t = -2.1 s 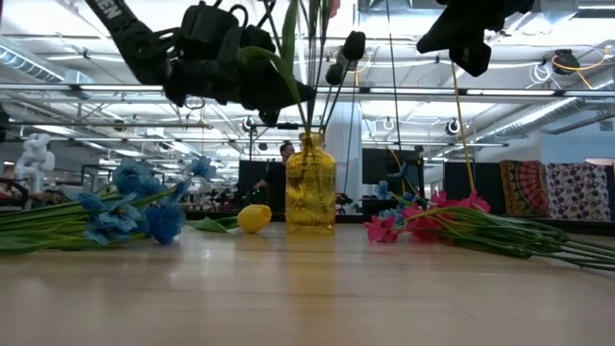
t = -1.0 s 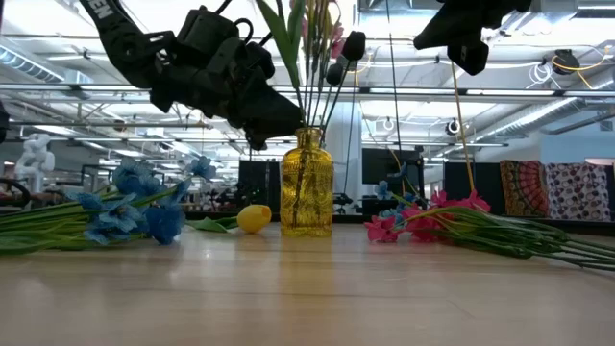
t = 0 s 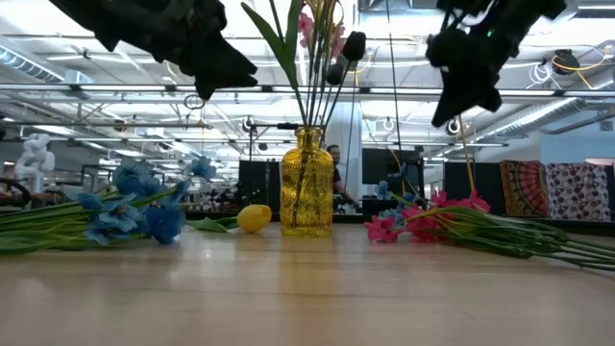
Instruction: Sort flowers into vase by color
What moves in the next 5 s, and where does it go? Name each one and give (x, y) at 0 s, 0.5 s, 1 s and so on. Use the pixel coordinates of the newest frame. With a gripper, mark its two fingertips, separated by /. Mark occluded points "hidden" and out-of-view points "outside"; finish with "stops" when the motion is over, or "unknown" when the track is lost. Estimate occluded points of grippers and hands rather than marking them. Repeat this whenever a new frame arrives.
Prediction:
small blue flower bunch: (432, 206) (432, 206) (432, 206) (432, 206) (432, 206) (427, 203) (411, 101) (390, 73) (368, 44) (347, 51) (332, 72)
robot's left gripper: (256, 83)/(255, 71) (241, 108)/(246, 98) (239, 112)/(245, 99) (238, 112)/(246, 100) (238, 113)/(246, 100) (235, 116)/(243, 104) (230, 122)/(238, 110) (227, 126)/(234, 116) stops
robot's right gripper: (434, 125)/(434, 125) (457, 177)/(457, 177) (477, 213)/(477, 213) (468, 215)/(465, 213) (473, 238)/(470, 237) (457, 223)/(457, 223) (420, 116)/(420, 116) (409, 41)/(409, 41) (372, 49)/(372, 49) (337, 64)/(337, 64) (323, 95)/(323, 95)

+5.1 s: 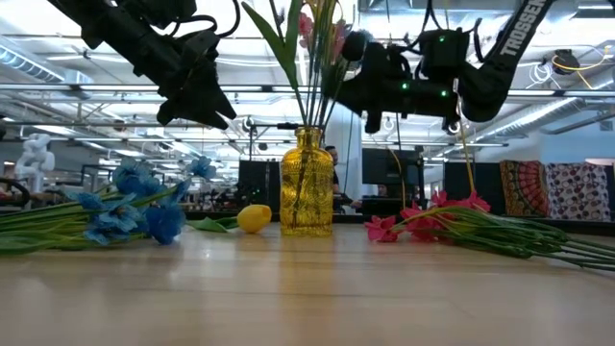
small blue flower bunch: (329, 77) (332, 84) (330, 98) (330, 113) (335, 119) stops
robot's left gripper: (227, 126)/(234, 117) (227, 127)/(234, 117) (227, 127)/(234, 117) (227, 127)/(234, 117) (226, 127)/(234, 117) (224, 130)/(229, 124) (225, 129)/(228, 125) (221, 132)/(227, 128) (203, 148)/(211, 146) (198, 151)/(205, 150) (198, 151)/(205, 150)
robot's right gripper: (324, 90)/(324, 90) (327, 90)/(327, 90) (323, 112)/(324, 113) (330, 115)/(334, 123) (382, 121)/(387, 126) (443, 150)/(455, 159) (463, 165)/(467, 168) (502, 163)/(502, 163) (490, 120)/(490, 120) (488, 153)/(511, 159) (515, 245)/(571, 244)

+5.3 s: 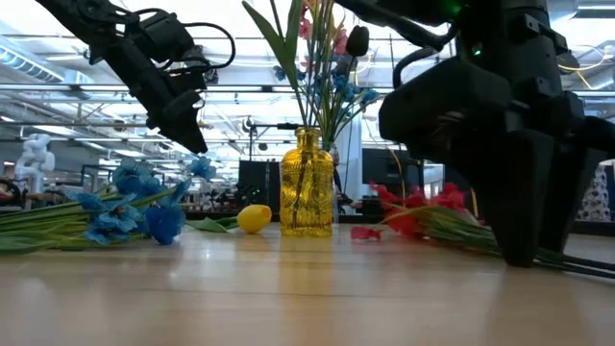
pink-red flower bunch: (473, 231) (450, 172) (475, 44) (452, 11) (437, 23) (416, 20) (399, 11) (384, 4) (352, 12) (333, 30) (322, 49)
robot's left gripper: (198, 151)/(205, 151) (199, 152)/(205, 151) (200, 151)/(206, 150) (205, 146)/(212, 145) stops
robot's right gripper: (531, 280)/(555, 276) (481, 179)/(482, 179) (474, 55)/(474, 55) outside (441, 36)/(441, 36) (397, 15)/(397, 15) outside outside outside (339, 18)/(339, 18) (305, 66)/(305, 66)

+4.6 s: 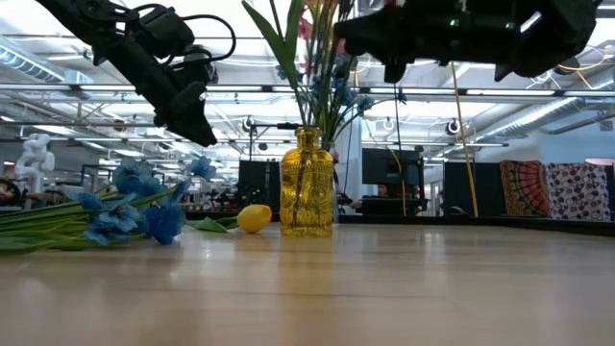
pink-red flower bunch: (331, 34) (320, 53) (308, 72) (314, 73) (319, 73) (325, 74) stops
large blue flower bunch: (96, 215) (96, 215) (96, 215) (96, 215) (96, 215) (96, 215) (96, 215) (96, 215) (97, 217) (113, 188) (149, 125)
robot's left gripper: (208, 144)/(215, 142) (207, 145)/(214, 143) (207, 145)/(214, 143) (207, 145)/(214, 143) (208, 145)/(215, 143) (205, 150)/(210, 147) (146, 148)/(150, 141) (23, 162)/(5, 146) outside outside (113, 101)/(113, 101)
robot's right gripper: (336, 29)/(336, 29) (303, 77)/(303, 77) (302, 101)/(302, 101) (339, 68)/(340, 77) (420, 95)/(421, 101) (458, 145)/(458, 145) (459, 153)/(459, 153) (459, 153)/(459, 153) (459, 153)/(459, 153) (458, 153)/(458, 153) (450, 148)/(450, 148)

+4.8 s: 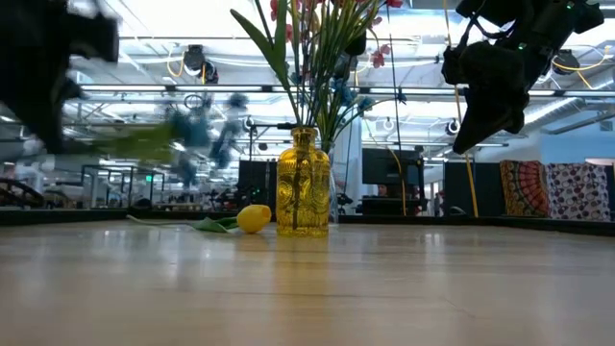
large blue flower bunch: (135, 142) (170, 98) (205, 54) (238, 23) (265, 44) (284, 62) (293, 67) (293, 66) (297, 70) (309, 91) (313, 109)
robot's left gripper: (60, 156)/(59, 156) (155, 44)/(155, 43) (206, 15)/(206, 15) (244, 40)/(244, 40) (277, 55)/(277, 55) (301, 68)/(301, 68) (312, 91)/(312, 91) (299, 58)/(299, 58) (309, 86)/(309, 86) (313, 112)/(313, 112) (318, 129)/(318, 129)
robot's right gripper: (456, 151)/(456, 151) (440, 142)/(440, 142) (420, 127)/(420, 127) (407, 114)/(407, 114) (405, 116)/(405, 116) (399, 135)/(399, 135) stops

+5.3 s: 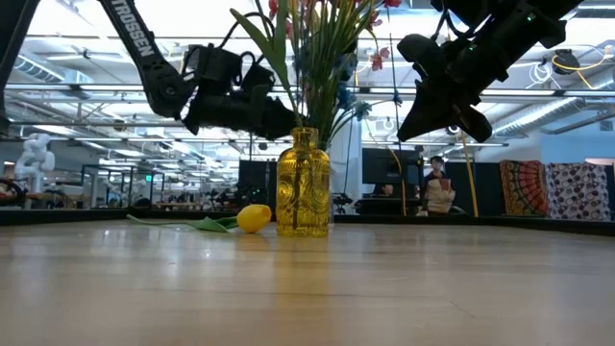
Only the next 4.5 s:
large blue flower bunch: (313, 109) (305, 115) (303, 117) stops
yellow tulip: (215, 222) (215, 222) (215, 222) (215, 222) (215, 222) (215, 222) (217, 176) (219, 119) (217, 29) (249, 10)
robot's left gripper: (316, 126)/(316, 124) (300, 130)/(299, 126) (293, 129)/(292, 126) (286, 134)/(285, 132) (235, 164)/(229, 165) (200, 201)/(187, 204) (178, 232)/(176, 232) (171, 157)/(171, 157) outside outside

